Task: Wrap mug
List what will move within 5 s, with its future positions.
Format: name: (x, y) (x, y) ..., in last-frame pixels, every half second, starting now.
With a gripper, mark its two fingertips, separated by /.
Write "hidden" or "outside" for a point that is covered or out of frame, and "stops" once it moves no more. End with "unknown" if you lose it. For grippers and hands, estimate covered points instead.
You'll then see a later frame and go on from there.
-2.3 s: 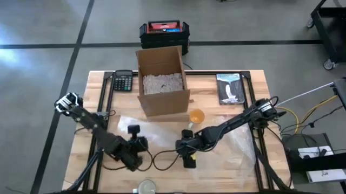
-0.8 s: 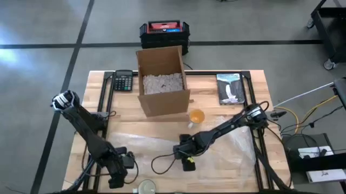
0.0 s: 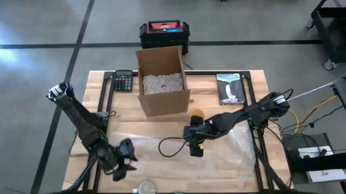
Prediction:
white mug: (146, 188) (146, 188) (146, 188) (146, 188) (144, 182) (148, 164) (154, 154) stops
bubble wrap sheet: (162, 157) (162, 157) (162, 157) (162, 157) (162, 157) (162, 157) (162, 157) (160, 158) (154, 157) (148, 156) (144, 156)
left gripper: (137, 161)/(136, 169) (142, 179)/(140, 189) (145, 180)/(144, 189) (148, 182)/(147, 189) (147, 177)/(145, 181) (152, 158)/(151, 162) (152, 146)/(151, 152) (147, 144)/(146, 153) (148, 146)/(147, 153) (150, 148)/(148, 154) (154, 148)/(153, 153)
right gripper: (188, 137)/(188, 144) (187, 138)/(187, 145) (187, 140)/(187, 147) (188, 142)/(188, 149) (191, 144)/(191, 152) (194, 148)/(192, 158) (200, 155)/(198, 162) (202, 159)/(202, 162) (187, 151)/(187, 154) (172, 144)/(173, 146) (163, 146)/(164, 148)

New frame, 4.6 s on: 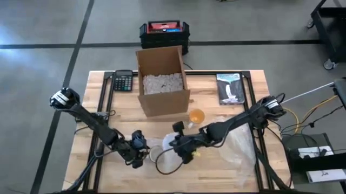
white mug: (156, 154) (156, 154) (156, 154) (158, 154) (161, 154) (162, 154) stops
bubble wrap sheet: (147, 156) (144, 156) (143, 156) (143, 156) (144, 156) (144, 157) (145, 157) (145, 157) (147, 156) (155, 152) (162, 152)
left gripper: (150, 148)/(149, 154) (154, 148)/(153, 153) (157, 146)/(155, 151) (162, 146)/(161, 151) (158, 149)/(157, 154) (142, 149)/(141, 156) (126, 149)/(125, 159) (123, 151)/(123, 159) (132, 152)/(132, 155) (149, 145)/(148, 147) (162, 149)/(161, 151)
right gripper: (169, 143)/(170, 145) (163, 146)/(164, 148) (162, 146)/(163, 149) (161, 144)/(162, 148) (161, 144)/(163, 149) (161, 146)/(163, 150) (162, 149)/(163, 152) (161, 150)/(162, 153) (160, 149)/(161, 152) (159, 148)/(159, 151) (159, 147)/(160, 150)

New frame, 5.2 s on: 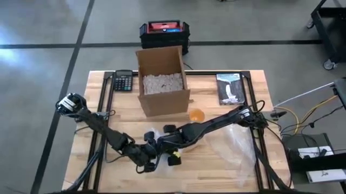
left gripper: (164, 151)/(163, 154) (164, 151)/(163, 154) (164, 151)/(163, 154) (164, 151)/(163, 154) (161, 150)/(161, 154) (159, 147)/(158, 153) (161, 148)/(160, 151) (164, 151)/(164, 153) (163, 151)/(162, 154) (162, 148)/(161, 154) (153, 147)/(152, 156)

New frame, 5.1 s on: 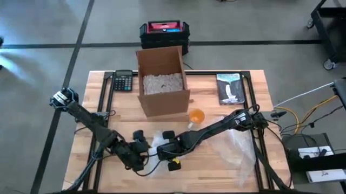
left gripper: (151, 147)/(150, 156) (161, 148)/(161, 151) (161, 149)/(161, 151) (157, 148)/(156, 154) (156, 151)/(154, 157) (158, 150)/(156, 156) (153, 152)/(151, 158) (149, 154)/(146, 160) (153, 153)/(151, 158) (158, 152)/(156, 156) (161, 151)/(160, 154)
right gripper: (159, 151)/(161, 154) (159, 150)/(161, 154) (154, 145)/(157, 153) (156, 152)/(157, 155) stops

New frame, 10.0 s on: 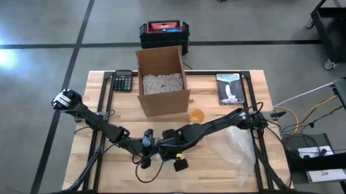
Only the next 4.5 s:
white mug: (164, 154) (165, 154) (166, 154) (166, 154) (168, 155) (169, 155) (170, 155) (171, 154) (172, 152) (173, 145)
bubble wrap sheet: (167, 154) (167, 154) (168, 154) (168, 154) (169, 155) (170, 155) (171, 154) (172, 153) (173, 152) (174, 144)
right gripper: (158, 150)/(161, 156) (158, 150)/(160, 155) (157, 151)/(160, 156) (157, 154)/(158, 157) (157, 153)/(158, 156) (156, 151)/(158, 155) (159, 147)/(161, 153) (162, 150)/(164, 157) (162, 156)/(165, 161) (167, 151)/(168, 154)

